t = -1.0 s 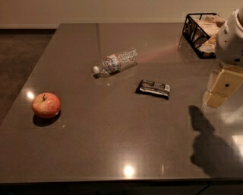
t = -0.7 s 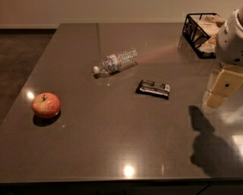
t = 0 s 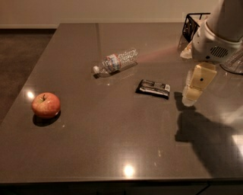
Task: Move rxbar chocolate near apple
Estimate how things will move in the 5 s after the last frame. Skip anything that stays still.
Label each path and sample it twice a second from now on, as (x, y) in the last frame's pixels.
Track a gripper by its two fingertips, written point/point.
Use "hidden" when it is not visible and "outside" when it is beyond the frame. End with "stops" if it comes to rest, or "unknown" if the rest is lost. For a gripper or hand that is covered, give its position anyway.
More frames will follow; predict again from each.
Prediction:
black wrapped chocolate bar: (154, 88) (154, 88) (154, 88) (154, 88) (154, 88) (147, 90) (138, 91) (125, 93) (113, 97) (104, 102) (95, 106)
robot gripper with tan fingers: (188, 103)/(182, 55) (174, 105)/(171, 61) (161, 106)/(159, 66) (157, 105)/(156, 72) (153, 99)/(153, 80) (147, 97)/(147, 83) (138, 98)/(138, 85) (125, 101)/(126, 87) (113, 105)/(114, 90) (104, 109)/(104, 95) (95, 114)/(96, 99)

